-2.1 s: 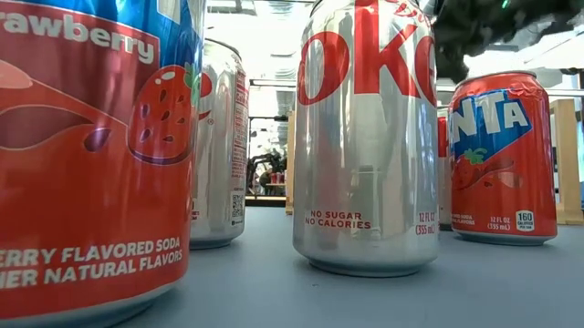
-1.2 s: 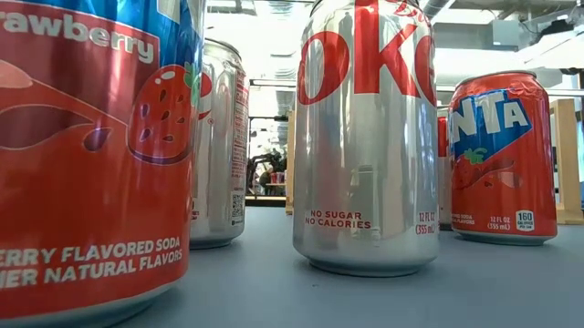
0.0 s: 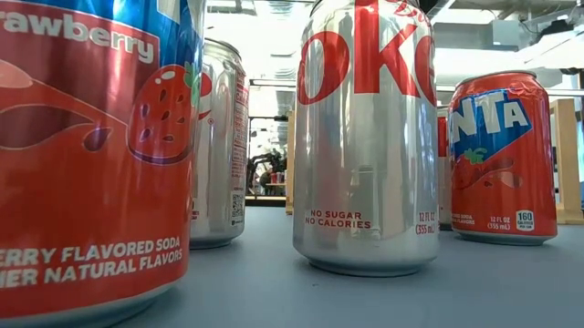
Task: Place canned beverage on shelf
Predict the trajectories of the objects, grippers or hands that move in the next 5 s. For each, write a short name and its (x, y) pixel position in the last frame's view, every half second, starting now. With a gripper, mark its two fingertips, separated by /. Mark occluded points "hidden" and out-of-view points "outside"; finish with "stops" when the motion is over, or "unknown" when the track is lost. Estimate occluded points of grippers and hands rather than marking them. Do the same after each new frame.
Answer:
robot's right gripper: (390, 43)/(371, 70) (392, 63)/(371, 84) (384, 60)/(366, 82) (382, 63)/(370, 78) (388, 8)/(379, 26) (420, 20)/(419, 28) (427, 61)/(427, 64) (437, 111)/(438, 113) (453, 132)/(454, 133) (452, 139)/(452, 140) (454, 139)/(454, 141)

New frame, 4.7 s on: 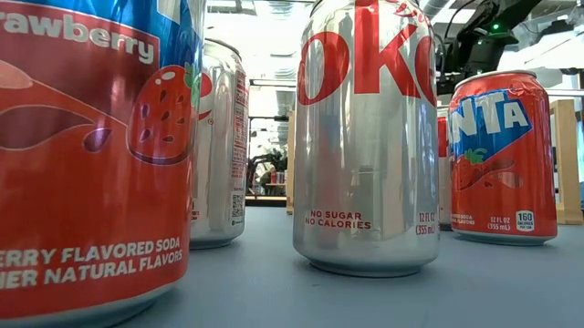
robot's right gripper: (454, 139)/(454, 141) (453, 140)/(454, 142) (452, 142)/(454, 143) (452, 141)/(457, 142) (451, 141)/(459, 142) (455, 142)/(467, 143) (445, 140)/(460, 142) (438, 131)/(459, 134) (444, 112)/(476, 112) (439, 123)/(474, 120) (441, 137)/(475, 131)

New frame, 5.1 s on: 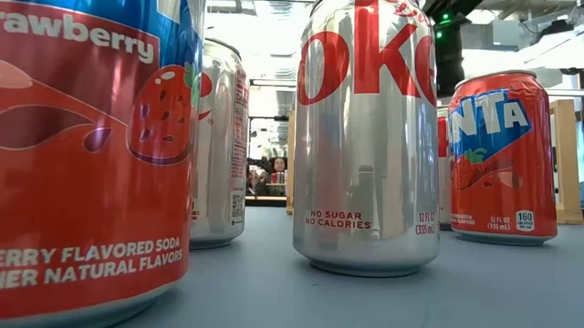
robot's right gripper: (437, 138)/(471, 132) (438, 143)/(471, 138) (442, 151)/(468, 146) (448, 151)/(466, 146) (449, 140)/(466, 139) (445, 147)/(460, 149) (451, 148)/(467, 148) (451, 154)/(467, 154) (453, 150)/(470, 150) stops

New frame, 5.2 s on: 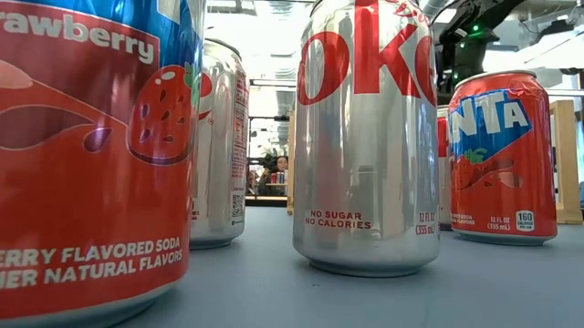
robot's left gripper: outside outside outside outside outside outside outside outside outside outside (197, 10)/outside
robot's right gripper: (449, 143)/(467, 144) (455, 146)/(474, 146) (454, 146)/(473, 146) (456, 149)/(475, 149) (454, 153)/(475, 152) (453, 154)/(479, 154) (452, 153)/(484, 153) (447, 131)/(478, 130) (442, 54)/(463, 70) (453, 6)/(459, 43) (459, 106)/(459, 117)

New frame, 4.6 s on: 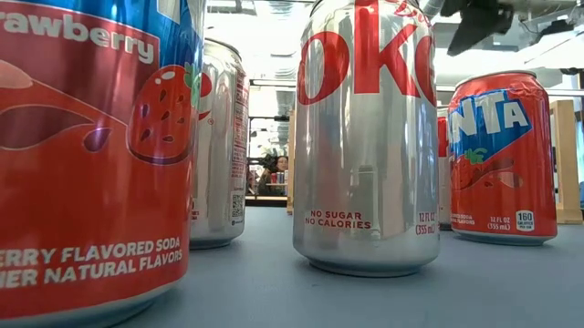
silver Diet Coke can: (443, 168) (443, 168) (443, 168) (443, 168) (443, 168) (441, 166) (437, 139) hidden hidden hidden hidden
robot's left gripper: outside (198, 13)/outside (199, 15)/outside (198, 16)/outside (198, 17)/outside (198, 17)/outside (196, 19)/outside stops
robot's right gripper: (445, 20)/(449, 56) (453, 107)/(452, 117) (448, 84)/(433, 100) (439, 104)/(427, 120) (456, 130)/(441, 138) (444, 132)/(433, 140) (438, 110)/(431, 118) (397, 95)/(397, 98) (393, 141)/(392, 141) (379, 151)/(377, 151) (381, 160)/(379, 161)

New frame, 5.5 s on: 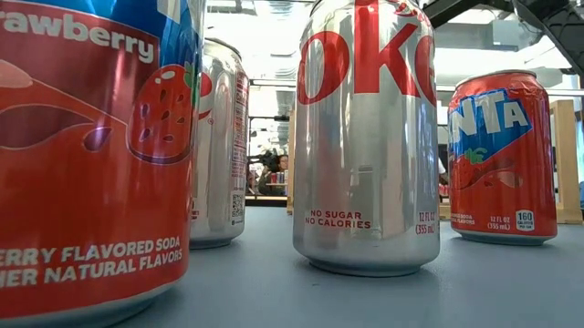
robot's right gripper: (376, 156)/(374, 158) (376, 158)/(374, 160) (375, 159)/(374, 161) (376, 157)/(374, 158) (374, 87)/(376, 97) outside/(421, 11) outside outside/(506, 26) (482, 39)/(513, 66) (466, 63)/(499, 92) (476, 76)/(507, 103)

